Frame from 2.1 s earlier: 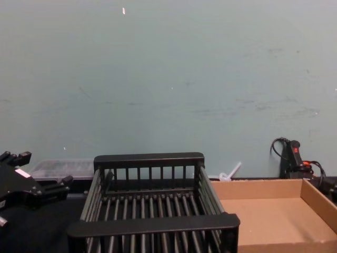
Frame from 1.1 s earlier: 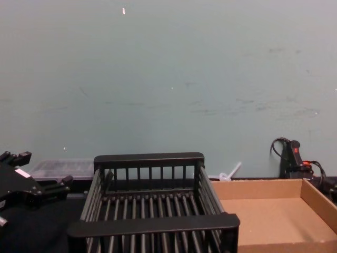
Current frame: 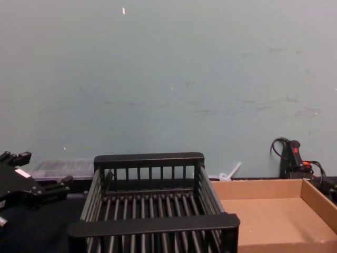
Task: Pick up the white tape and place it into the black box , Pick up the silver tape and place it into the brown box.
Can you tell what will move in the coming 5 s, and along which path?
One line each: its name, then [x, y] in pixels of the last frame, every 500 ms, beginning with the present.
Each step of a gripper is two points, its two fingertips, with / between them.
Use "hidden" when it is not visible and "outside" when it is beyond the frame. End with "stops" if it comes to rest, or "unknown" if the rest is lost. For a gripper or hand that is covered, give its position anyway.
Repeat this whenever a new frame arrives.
robot's right gripper: [327, 178]/outside [326, 178]/outside [322, 183]/outside [320, 205]/outside [324, 242]/outside outside outside outside outside outside outside

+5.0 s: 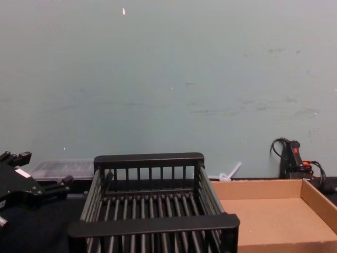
silver tape roll: hidden hidden hidden [313, 234] [298, 189] [288, 184] [279, 189] [274, 201] [274, 215] stops
robot's right gripper: outside outside outside [325, 211]/[330, 208] [307, 165]/[312, 162] [291, 153]/[295, 151] [283, 171]/[288, 169] [280, 174]/[286, 172] [272, 177]/[292, 169] [266, 179]/[298, 167] [267, 178]/[299, 166]

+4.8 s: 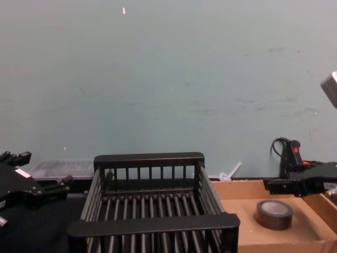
robot's right gripper: [266, 179]/[298, 167] [274, 176]/[306, 161] [294, 182]/[327, 163] [304, 231]/[334, 205] outside/[286, 243] outside outside outside outside outside outside

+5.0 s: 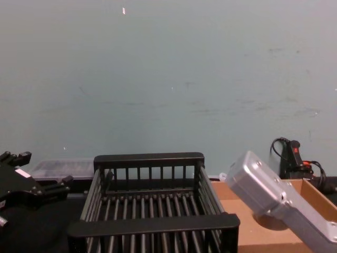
white tape roll: hidden hidden hidden hidden hidden hidden hidden [167, 244] [170, 202] [172, 180] [167, 175]
robot's right gripper: outside outside outside outside outside outside outside [176, 232]/[179, 227] [180, 175]/[183, 172] [182, 155]/[185, 153] [179, 153]/[183, 152]

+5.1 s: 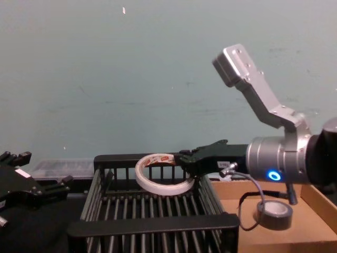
white tape roll: [165, 174] [160, 181] [162, 214] [162, 221] stops
robot's right gripper: [178, 155]/[181, 153] [173, 161]/[177, 159] [168, 162]/[179, 157] [161, 166]/[185, 153] [158, 168]/[188, 151] [160, 160]/[191, 144] [187, 143]/[218, 129] [229, 153]/[260, 140] [255, 173]/[288, 158] [274, 167]/[309, 153] [283, 171]/[318, 154]

